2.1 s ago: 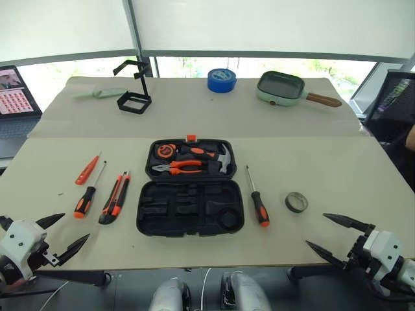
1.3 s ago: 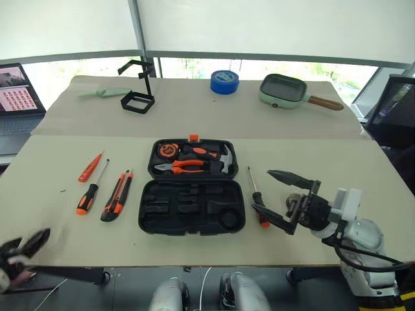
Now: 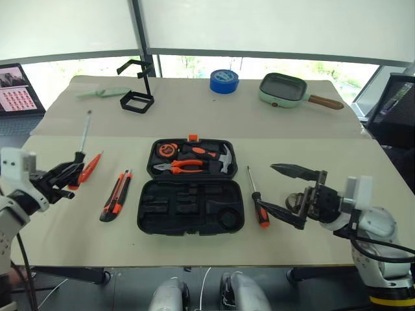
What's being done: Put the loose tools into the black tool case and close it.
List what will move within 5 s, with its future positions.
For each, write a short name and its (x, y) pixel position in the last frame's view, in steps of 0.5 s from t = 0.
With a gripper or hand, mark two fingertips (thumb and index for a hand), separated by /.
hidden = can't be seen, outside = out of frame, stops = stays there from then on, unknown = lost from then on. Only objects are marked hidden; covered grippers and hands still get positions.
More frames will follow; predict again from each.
black tool case: (191, 187) (190, 188) (191, 187) (190, 187) (191, 187) (202, 185) stops
black and orange screwdriver: (80, 155) (191, 164) (191, 173) (186, 183) (182, 189) (191, 186) stops
orange and black utility knife: (116, 196) (113, 198) (115, 197) (114, 198) (115, 197) (124, 195) (121, 195) hidden (117, 198) stops
left gripper: (78, 162)/(84, 165) (184, 163)/(186, 167) (189, 170)/(191, 176) (182, 181)/(182, 186) (176, 187)/(177, 192) (189, 175)/(189, 194) (194, 178)/(196, 183) (189, 182)/(191, 190) (154, 193)/(158, 225) (160, 197)/(164, 232) (168, 193)/(173, 229)
right gripper: (270, 166)/(256, 201) (289, 165)/(272, 196) (289, 173)/(271, 203) (289, 175)/(272, 205) (289, 172)/(272, 203) (289, 174)/(270, 204) (286, 178)/(268, 207) (296, 191)/(277, 217) (329, 233)/(302, 249) (292, 211)/(270, 223) (272, 203)/(260, 211)
human hand on the left: outside outside outside (397, 170)/(386, 167) (393, 166)/(384, 162) (395, 161)/(387, 156) (390, 154)/(384, 152) (389, 150)/(380, 148) (399, 141)/(377, 144) (412, 141)/(388, 151) outside

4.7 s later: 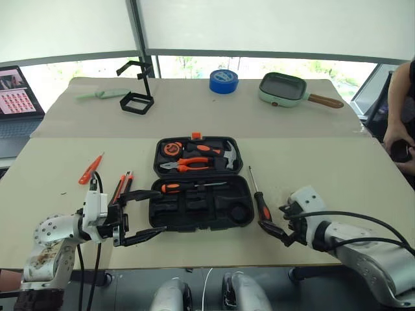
black tool case: (200, 185) (200, 185) (198, 184) (198, 184) (197, 185) (196, 185) (194, 185) (193, 185) (192, 185) (196, 187) (200, 184)
black and orange screwdriver: (190, 187) (190, 187) (188, 186) (188, 187) (187, 187) (186, 187) (183, 187) (182, 187) (182, 187) (186, 189) (191, 186)
black and orange screwdriver: (261, 198) (264, 198) (267, 157) (224, 178) (208, 188) (208, 191) (207, 191) (205, 192) (204, 192) (210, 194) (213, 192)
orange voltage tester pen: (91, 170) (91, 170) (89, 170) (87, 171) (86, 171) (85, 172) (82, 173) (81, 173) (80, 174) (82, 174) (91, 168)
orange and black utility knife: (118, 198) (118, 198) (116, 198) (115, 199) (114, 199) (113, 199) (110, 200) (110, 201) (110, 201) (112, 202) (118, 196)
left gripper: (161, 194)/(167, 228) (173, 192)/(177, 230) (174, 188)/(180, 224) (149, 187)/(160, 218) (140, 187)/(153, 216) (140, 188)/(154, 217) (138, 188)/(153, 216) (132, 191)/(148, 218) (128, 193)/(144, 220) (20, 235)/(53, 238) (38, 200)/(67, 198)
right gripper: (278, 211)/(258, 222) (268, 198)/(261, 205) (276, 163)/(263, 168) (229, 177)/(226, 183) (212, 184)/(212, 190) (216, 178)/(217, 191) (216, 164)/(217, 182) (205, 175)/(206, 185) (197, 184)/(197, 188) (250, 181)/(247, 203) (264, 167)/(251, 197)

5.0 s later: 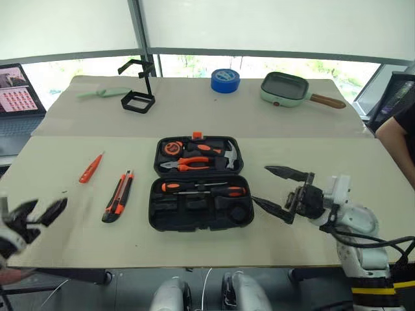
orange voltage tester pen: (91, 168) (86, 171) (88, 172) (132, 185) (176, 199) (181, 200) stops
left gripper: (38, 200)/(67, 198) (83, 166)/(102, 165) (91, 170)/(96, 171) (131, 182)/(134, 186) (172, 195)/(172, 201) (178, 197)/(178, 204) (180, 199)/(180, 206) (183, 180)/(183, 198) (183, 185)/(183, 197) (182, 196)/(182, 199) (75, 207)/(97, 216)
right gripper: (264, 167)/(251, 197) (264, 159)/(249, 187) (260, 162)/(244, 190) (266, 166)/(253, 198) (272, 169)/(261, 206) (257, 167)/(249, 203) (254, 168)/(246, 204) (256, 179)/(249, 215) (256, 181)/(249, 215) (255, 179)/(248, 213) (267, 182)/(259, 217)

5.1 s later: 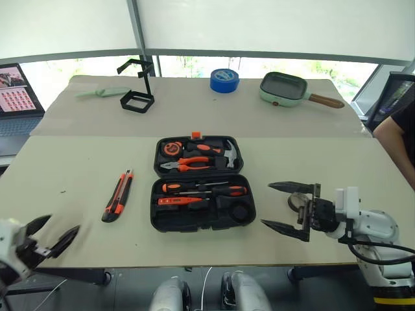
orange and black utility knife: (117, 196) (116, 197) (118, 196) (146, 185) (177, 204) (191, 216) (192, 217) (194, 219) stops
left gripper: (52, 215)/(80, 225) (87, 201)/(113, 205) (109, 197)/(129, 198) (140, 184)/(148, 195) (171, 199)/(174, 214) (186, 208)/(187, 225) (189, 206)/(188, 227) (195, 198)/(196, 214) (199, 206)/(200, 212) (205, 212)/(206, 216) (173, 190)/(180, 211)
right gripper: (268, 185)/(261, 220) (258, 176)/(252, 215) (255, 173)/(249, 212) (268, 178)/(262, 217) (276, 187)/(269, 225) (278, 191)/(270, 228) (277, 190)/(269, 227) (274, 190)/(265, 227) (275, 193)/(266, 229) (277, 193)/(267, 229) (323, 217)/(306, 245)
laptop user's hand: outside outside outside outside outside outside outside outside (1, 144)/(6, 142) (6, 147)/(15, 146) (4, 147)/(11, 146)

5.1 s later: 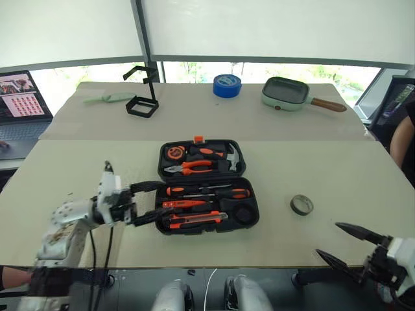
black tool case: (206, 187) (202, 187) (205, 188) (204, 188) (203, 187) (204, 187) (204, 187) (200, 188) (198, 193) (197, 205) (197, 207)
black and orange screwdriver: (195, 189) (192, 189) (194, 190) (193, 190) (192, 189) (194, 189) (194, 189) (190, 190) (188, 194) (187, 206) (188, 208)
black and orange screwdriver: (217, 194) (214, 194) (217, 195) (216, 195) (215, 194) (217, 194) (217, 194) (212, 194) (211, 200) (211, 214) (212, 217)
orange voltage tester pen: (186, 203) (184, 204) (185, 205) (184, 205) (183, 205) (185, 205) (185, 205) (181, 205) (178, 210) (175, 223) (175, 225)
orange and black utility knife: (195, 220) (193, 220) (195, 222) (194, 221) (192, 221) (194, 222) (194, 222) (191, 222) (188, 228) (184, 243) (184, 245)
black electrical tape roll: (302, 205) (299, 203) (303, 205) (281, 201) (248, 204) (246, 213) (245, 214) (240, 212) (239, 219) (238, 239) (238, 242)
left gripper: (165, 185)/(174, 209) (145, 187)/(152, 218) (173, 186)/(179, 220) (176, 193)/(181, 228) (171, 200)/(175, 236) (164, 197)/(171, 231) (154, 192)/(167, 222) (149, 187)/(156, 197) (151, 189)/(154, 191) (148, 199)/(150, 202) (151, 194)/(152, 199)
right gripper: (335, 224)/(316, 249) (335, 197)/(314, 218) (303, 196)/(289, 216) (280, 201)/(272, 210) (248, 204)/(244, 213) (245, 208)/(240, 219) (241, 195)/(237, 214) (241, 180)/(239, 187) (238, 179)/(238, 183) (238, 194)/(238, 198) (246, 190)/(243, 197)
human hand on the left: outside outside outside outside outside outside outside (405, 174)/(401, 177) (411, 177)/(404, 178) (405, 170)/(396, 171) (401, 153)/(383, 152)

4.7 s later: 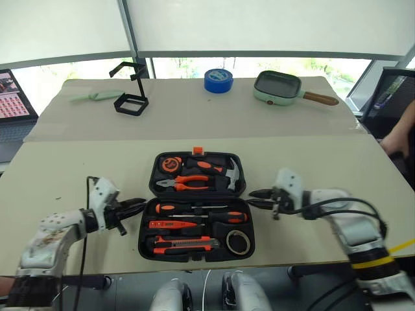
black tool case: (197, 207) (197, 207) (198, 207) (198, 205) (199, 199) (206, 200) (215, 217) (214, 220) (205, 210) (201, 194) (203, 192)
black and orange screwdriver: (187, 208) (188, 208) (188, 207) (189, 206) (190, 202) (194, 202) (200, 205) hidden hidden hidden hidden
black and orange screwdriver: (212, 217) (212, 217) (213, 217) (213, 215) (214, 210) (219, 208) (224, 211) hidden hidden hidden hidden
orange voltage tester pen: (175, 225) (176, 225) (176, 224) (177, 222) (179, 219) (184, 217) (191, 217) hidden hidden hidden hidden
orange and black utility knife: (184, 245) (184, 245) (185, 244) (185, 242) (187, 239) (194, 237) (199, 236) hidden hidden hidden hidden
black electrical tape roll: (238, 242) (239, 242) (239, 242) (239, 241) (241, 234) (247, 230) (253, 233) hidden hidden hidden hidden
left gripper: (145, 200)/(147, 205) (154, 190)/(155, 195) (164, 181)/(164, 185) (165, 177)/(165, 181) (156, 174)/(157, 179) (149, 183)/(151, 187) (144, 196)/(147, 201) (142, 187)/(145, 192) (166, 183)/(168, 186) (158, 179)/(159, 183) (183, 171)/(184, 173)
right gripper: (248, 194)/(246, 201) (244, 188)/(242, 194) (239, 182)/(238, 187) (239, 179)/(238, 183) (242, 171)/(241, 176) (255, 174)/(252, 180) (279, 199)/(275, 205) (284, 224)/(281, 227) (246, 230)/(245, 233) (244, 197)/(243, 200) (246, 204)/(246, 207)
human hand on the left: (407, 155)/(385, 154) (398, 151)/(382, 150) (389, 147)/(379, 146) (397, 162)/(391, 162) (404, 172)/(399, 173) (405, 171)/(400, 172) outside outside (406, 176)/(401, 177) (405, 174)/(403, 178) (400, 165)/(398, 168)

